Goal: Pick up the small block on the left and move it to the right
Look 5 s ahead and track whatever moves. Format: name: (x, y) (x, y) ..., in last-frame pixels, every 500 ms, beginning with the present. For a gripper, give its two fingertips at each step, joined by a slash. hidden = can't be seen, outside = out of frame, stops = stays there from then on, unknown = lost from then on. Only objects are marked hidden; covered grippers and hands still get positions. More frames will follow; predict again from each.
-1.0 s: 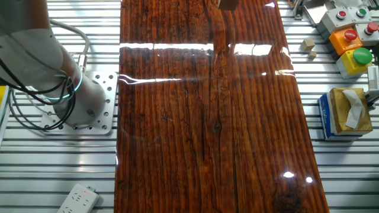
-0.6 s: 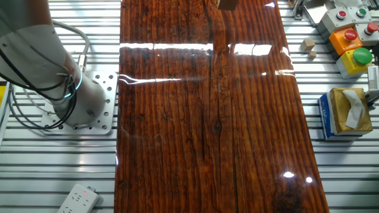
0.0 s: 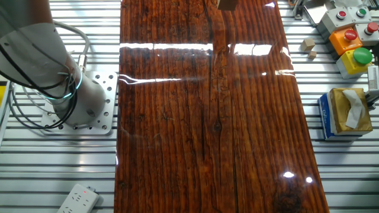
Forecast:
light wooden cube: (228, 1) (228, 2) (228, 5) (228, 10) (227, 13) (227, 14) (227, 15) stops
gripper: outside/(236, 3) outside/(235, 7) (238, 0)/(236, 13) (238, 5)/(235, 17) (237, 7)/(235, 20) (237, 8)/(235, 20) (237, 9)/(235, 21) stops

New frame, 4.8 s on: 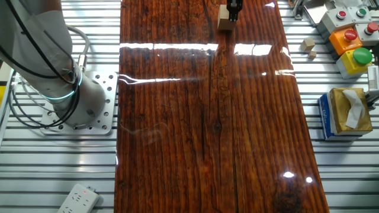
gripper: (236, 11)/(235, 23) (236, 11)/(235, 24) (236, 10)/(235, 24) (236, 8)/(234, 25) (237, 5)/(235, 22) outside/(236, 16) outside/(235, 8) outside/(235, 5) (235, 1)/(235, 1) stops

